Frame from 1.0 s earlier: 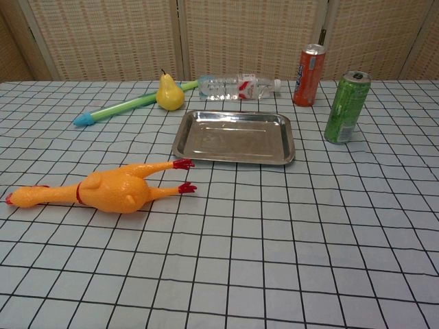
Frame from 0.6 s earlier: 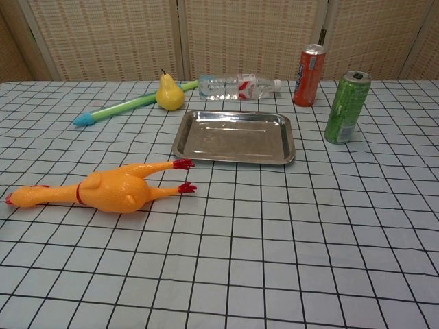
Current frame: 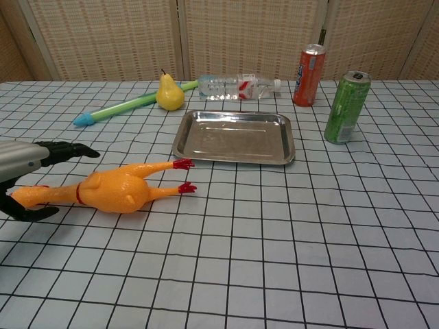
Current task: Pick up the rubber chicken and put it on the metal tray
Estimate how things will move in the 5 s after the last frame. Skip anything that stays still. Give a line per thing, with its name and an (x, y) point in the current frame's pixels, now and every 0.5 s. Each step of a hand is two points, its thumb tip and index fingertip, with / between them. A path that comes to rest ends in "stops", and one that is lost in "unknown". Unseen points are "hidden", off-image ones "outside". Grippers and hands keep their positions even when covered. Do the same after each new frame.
orange rubber chicken: (106, 190) (106, 190) (106, 185) (124, 168) (159, 173) (212, 176) (229, 181) (226, 173) (219, 164) (216, 162) (239, 169)
left robot hand: (59, 210)/(99, 155) (79, 209)/(114, 163) (84, 199)/(109, 163) (97, 180)/(112, 145) (131, 188)/(146, 148) (177, 192)/(195, 148) (188, 189)/(207, 148) (186, 182)/(204, 140) (181, 176)/(198, 133) (179, 175)/(195, 134) (198, 178)/(217, 137)
right robot hand: outside outside outside outside (393, 199)/(335, 102) (298, 206)/(243, 123) (269, 219)/(230, 147) (266, 207)/(236, 142) (272, 188)/(243, 133) (292, 203)/(233, 120) (263, 215)/(217, 132)

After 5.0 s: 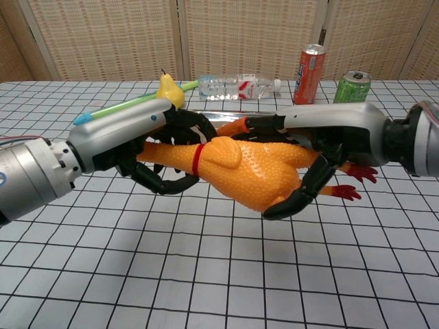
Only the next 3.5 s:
orange rubber chicken: (239, 169) (237, 156) (237, 150) (220, 144) (220, 133) (225, 124) (224, 132) (226, 135)
left robot hand: (198, 178)/(217, 137) (196, 169)/(212, 127) (194, 165)/(208, 123) (174, 159)/(180, 129) (183, 146)/(185, 122) (198, 137)/(196, 117) (222, 141)/(228, 102) (209, 115)/(226, 60)
right robot hand: (263, 215)/(217, 132) (252, 195)/(230, 126) (257, 186)/(234, 121) (346, 158)/(296, 60) (438, 166)/(389, 70) (438, 185)/(407, 99) (438, 178)/(417, 93) outside

